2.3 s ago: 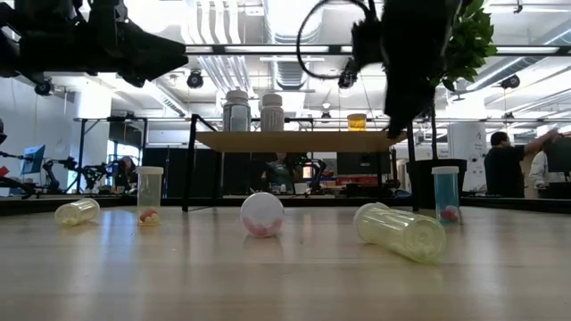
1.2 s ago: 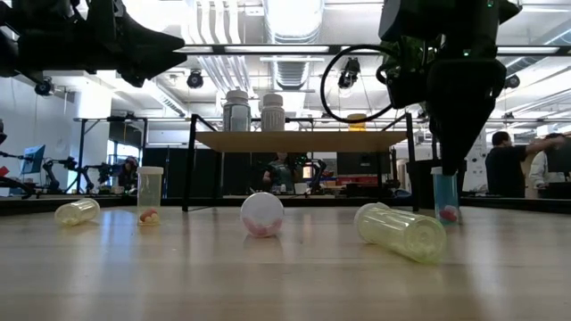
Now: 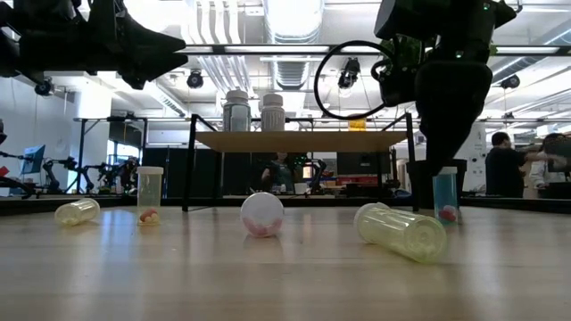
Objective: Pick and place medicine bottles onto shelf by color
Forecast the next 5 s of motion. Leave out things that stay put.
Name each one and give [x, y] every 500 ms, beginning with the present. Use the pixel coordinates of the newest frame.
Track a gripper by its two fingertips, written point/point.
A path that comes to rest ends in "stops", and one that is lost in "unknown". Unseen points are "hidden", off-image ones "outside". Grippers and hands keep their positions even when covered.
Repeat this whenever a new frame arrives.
blue pill bottle: [446, 195] [446, 195] [446, 195] [446, 195] [446, 195] [436, 187] [385, 146] [332, 96] [312, 101] [304, 114] [303, 125]
robot's right gripper: [434, 166]/[435, 172] [435, 166]/[435, 172] [438, 167]/[437, 172] [441, 166]/[441, 172] [443, 167]/[441, 172] [442, 168]/[441, 172] [404, 138]/[403, 144] [324, 70]/[326, 78] [303, 83]/[307, 87] [301, 100]/[305, 103] [301, 120]/[306, 123]

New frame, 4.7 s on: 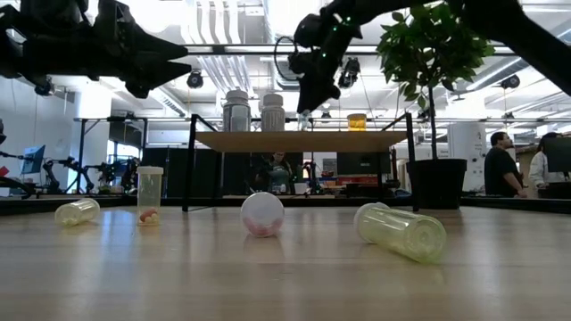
yellow bottle with red and yellow pills: [149, 196] [149, 196] [149, 196] [149, 196] [149, 196] [149, 196] [149, 196] [149, 196] [150, 195] [160, 183] [203, 123]
robot's left gripper: [190, 68]/[187, 54] [190, 68]/[186, 54] [190, 67]/[186, 52] [190, 67]/[185, 52] [190, 66]/[185, 50] [180, 76]/[170, 58] [164, 130]/[141, 113] [163, 183]/[143, 177] [153, 183]/[142, 179] [159, 176]/[148, 172] [203, 110]/[196, 105]
robot's right gripper: [302, 112]/[306, 115] [302, 120]/[307, 123] [300, 117]/[306, 120] [307, 69]/[313, 73] [303, 27]/[307, 31] [306, 4]/[306, 11] [329, 5]/[328, 10] [332, 11]/[332, 16] stops

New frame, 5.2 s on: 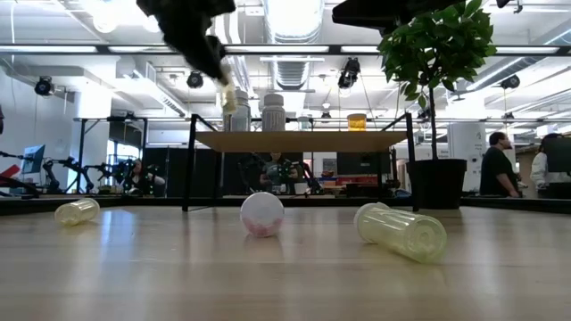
yellow bottle with red and yellow pills: [226, 89] [253, 75] [257, 72] [261, 69] [261, 69] [261, 69] [277, 62] [297, 83] [306, 111] [305, 122] [305, 123]
robot's left gripper: [225, 83]/[220, 77] [250, 68]/[248, 65] [256, 64]/[255, 60] [256, 62]/[255, 57] [256, 62]/[255, 58] [253, 51]/[252, 45] [224, 21]/[222, 13] [209, 25]/[207, 17] [206, 27]/[204, 19] [208, 31]/[206, 24] [208, 37]/[206, 30]
robot's right gripper: [333, 12]/[332, 18] [332, 25]/[334, 30] [301, 38]/[306, 46] [263, 65]/[270, 71] [258, 70]/[261, 74] [259, 71]/[262, 74] [269, 65]/[273, 68] [296, 78]/[301, 80] [303, 113]/[309, 114] [301, 122]/[307, 124] [300, 119]/[310, 122]

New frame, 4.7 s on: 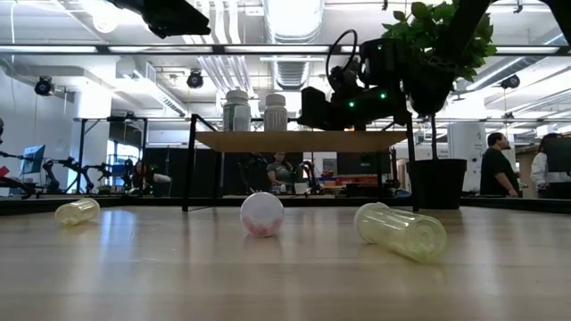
yellow bottle with pale pills: [78, 212] [78, 212] [78, 212] [78, 212] [78, 212] [78, 212] [80, 212] [89, 213] [87, 213] [92, 212] [140, 213]
robot's left gripper: [208, 33]/[206, 25] [205, 40]/[203, 33] [193, 56]/[190, 48] [150, 123]/[144, 110] [118, 174]/[110, 164] [65, 208]/[82, 199] [77, 204]/[101, 193] [79, 223]/[105, 213] [74, 226]/[96, 218] [89, 213]/[105, 204] [159, 168]/[169, 155]
robot's right gripper: [300, 121]/[309, 124] [302, 119]/[313, 123] [297, 79]/[310, 87] [291, 26]/[298, 41] [290, 31]/[297, 45] [290, 35]/[297, 48] [291, 41]/[297, 52] [291, 45]/[298, 55] [291, 45]/[298, 55] [291, 41]/[298, 52] [291, 38]/[298, 49]

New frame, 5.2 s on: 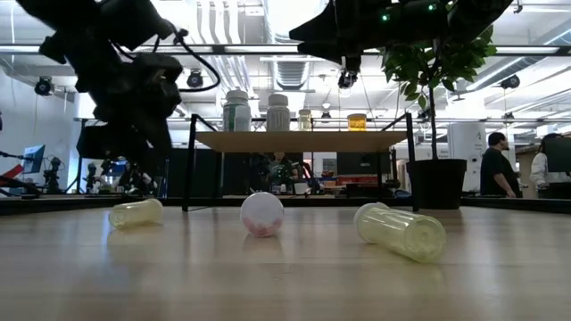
yellow bottle with pale pills: [136, 214] [136, 214] [145, 214] [156, 214] [156, 214] [149, 214] [199, 140] [221, 102] [217, 102] [219, 106] [221, 112]
robot's left gripper: [157, 172]/[167, 160] [146, 162]/[158, 155] [119, 197]/[137, 192] [133, 207]/[154, 199] [154, 216]/[178, 206] [152, 222]/[167, 217] [202, 153]/[210, 147] [242, 69]/[249, 66] [215, 97]/[222, 95] [218, 100]/[225, 98] [222, 108]/[229, 106]
robot's right gripper: [291, 35]/[298, 47] [291, 37]/[298, 48] [293, 42]/[300, 51] [294, 40]/[301, 49] [293, 40]/[301, 48] [293, 40]/[301, 48] [296, 35]/[304, 44] [304, 29]/[310, 39] [304, 31]/[311, 40] stops

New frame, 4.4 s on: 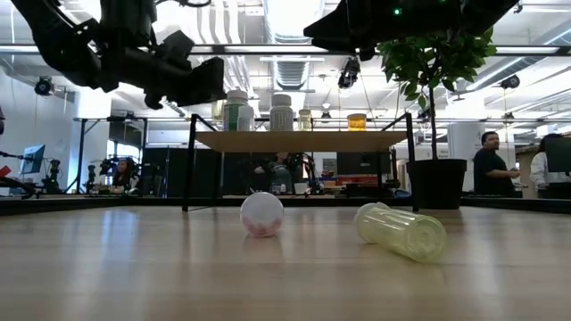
yellow bottle with pale pills: [219, 105] [221, 111] [223, 117] stops
robot's left gripper: [217, 98]/[224, 97] [223, 107]/[230, 105] [222, 109]/[229, 108] [221, 110]/[230, 109] [219, 103]/[228, 101] [213, 84]/[221, 82] [221, 47]/[224, 44] [201, 58]/[198, 54] [191, 77]/[185, 73] [181, 72]/[170, 64] [180, 87]/[168, 82]
robot's right gripper: [305, 33]/[312, 42] [305, 34]/[312, 43] [305, 34]/[312, 43] [305, 34]/[312, 43] [305, 34]/[312, 43] [305, 34]/[311, 43] [305, 36]/[312, 46] [295, 60]/[303, 74] [295, 64]/[303, 77] [295, 66]/[303, 78] [298, 74]/[305, 84]

